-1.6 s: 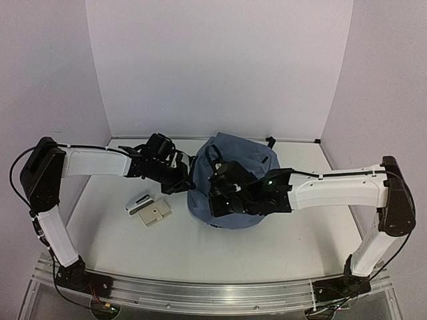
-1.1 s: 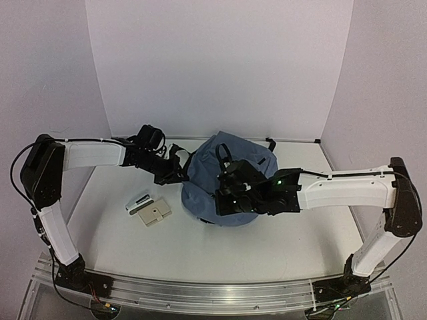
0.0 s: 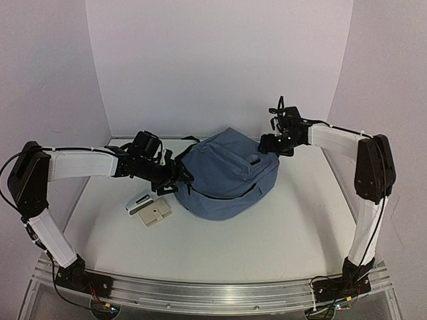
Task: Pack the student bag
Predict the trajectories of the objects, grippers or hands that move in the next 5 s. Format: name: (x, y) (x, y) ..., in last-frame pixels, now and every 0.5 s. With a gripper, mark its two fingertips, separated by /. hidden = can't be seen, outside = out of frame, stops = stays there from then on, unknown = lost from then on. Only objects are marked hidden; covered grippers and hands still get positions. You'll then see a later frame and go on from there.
blue backpack: (227, 175) (223, 180) (219, 185) (219, 190) (222, 191) stops
robot's left gripper: (178, 189)/(193, 178) (183, 187)/(185, 186) (174, 166)/(174, 166) (173, 147)/(185, 142) (149, 173)/(165, 162) (163, 201)/(179, 189) (173, 195)/(173, 195) (172, 196)/(172, 196) (172, 196)/(172, 196) (171, 197)/(171, 197) (155, 187)/(171, 182)
robot's right gripper: (254, 152)/(270, 154) (258, 157)/(258, 157) (256, 187)/(256, 187) (229, 208)/(244, 209) (210, 204)/(221, 202) (208, 208)/(216, 206) (211, 203)/(211, 203) (218, 187)/(218, 187) (232, 173)/(232, 173) (246, 159)/(246, 159) (247, 158)/(265, 159)

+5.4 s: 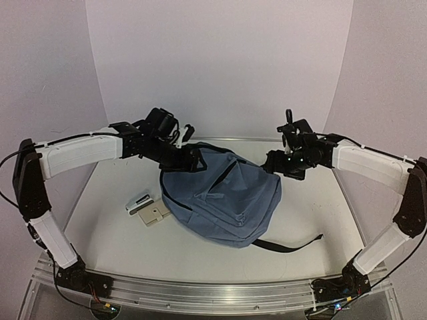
robot's left gripper: (187, 169)/(206, 168) (204, 176)/(222, 179) (203, 177)/(215, 179) (212, 181)/(212, 181) (214, 191)/(214, 191) (213, 191)/(213, 191) (213, 191)/(213, 191) (213, 190)/(213, 190) (212, 190)/(212, 190) (212, 189)/(212, 189) (215, 187)/(215, 187)
robot's right gripper: (259, 172)/(278, 177) (256, 185)/(268, 190) (255, 188)/(263, 191) (262, 182)/(262, 182) (257, 155)/(271, 157) (226, 177)/(248, 173) (221, 200)/(244, 193) (234, 190)/(253, 184) (241, 182)/(249, 180) (237, 175)/(244, 174) (236, 175)/(236, 175)

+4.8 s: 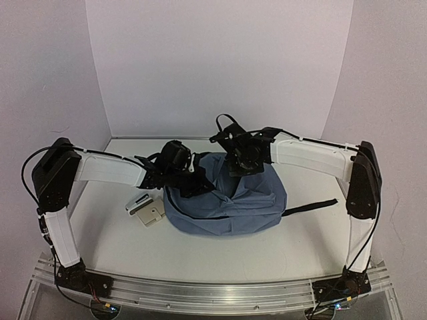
white stapler: (139, 203) (139, 203) (139, 203) (139, 203) (141, 203) (144, 202) (143, 201) (139, 199) (175, 164) (210, 177) (219, 178)
robot's left gripper: (213, 188)/(213, 188) (221, 183)/(221, 183) (208, 176)/(223, 172) (139, 185)/(160, 183) (126, 202)/(148, 202) (132, 202)/(152, 204) (138, 202)/(150, 203) (134, 200)/(143, 201) (173, 167)/(180, 165) (207, 183)/(214, 180) (221, 179)/(228, 176)
robot's right gripper: (236, 175)/(239, 174) (234, 166)/(234, 166) (235, 166)/(235, 166) (235, 165)/(235, 165) (235, 165)/(235, 165) (235, 165)/(235, 165) (235, 165)/(235, 165) (234, 166)/(234, 166) (224, 168)/(224, 168) (221, 169)/(221, 169) (219, 168)/(219, 168)

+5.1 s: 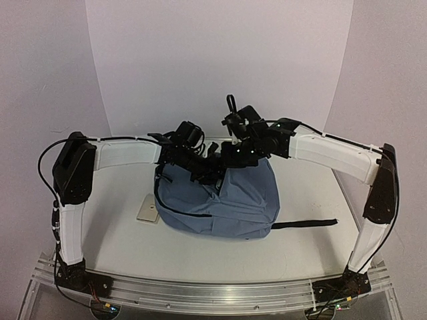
beige wallet: (149, 209) (149, 209) (149, 209) (146, 211) (145, 211) (145, 211) (146, 211) (147, 211) (148, 210) (152, 193) (161, 158)
robot's left gripper: (223, 181)/(230, 178) (219, 180)/(233, 174) (229, 184)/(239, 179) (202, 174)/(219, 171) (133, 183)/(154, 175) (127, 213)/(137, 207) (134, 214)/(142, 209) (136, 215)/(143, 211) (140, 212)/(141, 211) (130, 198)/(130, 197) (146, 155)/(146, 155)

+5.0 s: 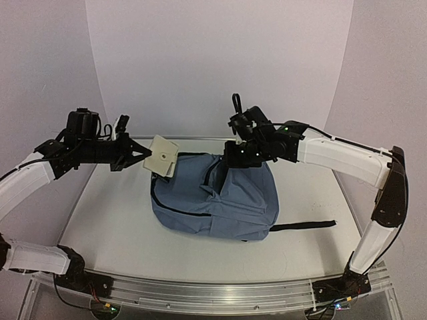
beige wallet: (161, 156) (199, 170) (217, 174) (226, 173) hidden hidden hidden hidden hidden hidden hidden
robot's left gripper: (150, 154)/(150, 154) (196, 170)/(196, 170) (211, 167)/(211, 167) (229, 174)/(229, 174) (236, 181)/(237, 180) (199, 173)/(211, 168) (187, 170)/(204, 163) (205, 172)/(221, 165) (206, 167)/(224, 163) (208, 170)/(228, 166) (213, 174)/(224, 173)
robot's right gripper: (221, 166)/(221, 166) (220, 166)/(220, 166) (220, 167)/(220, 167) (225, 166)/(225, 166) (225, 167)/(225, 167) (233, 133)/(242, 135) (225, 182)/(229, 183) (223, 188)/(228, 189) (234, 166)/(241, 169) (230, 163)/(234, 164) (229, 172)/(234, 174)

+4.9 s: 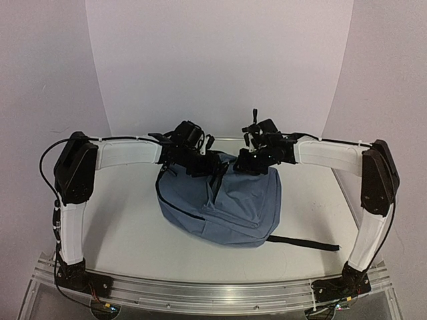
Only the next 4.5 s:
blue backpack: (220, 198) (220, 198) (220, 198) (220, 198) (220, 198) (220, 199) (219, 203) (219, 204) (216, 205) (212, 201)
robot's left gripper: (212, 174)/(225, 172) (216, 176)/(218, 176) (217, 176)/(217, 176) (217, 176)/(217, 176) (204, 176)/(213, 175) (196, 164)/(209, 158) (212, 163)/(226, 157) (223, 165)/(223, 165) (221, 166)/(221, 166) (213, 160)/(213, 160)
robot's right gripper: (230, 173)/(235, 174) (225, 169)/(230, 171) (225, 163)/(230, 166) (224, 165)/(225, 166) (222, 158)/(222, 158) (220, 165)/(220, 165) (216, 173)/(216, 173) (215, 176)/(215, 176) (203, 194)/(203, 194) (196, 209)/(196, 209)

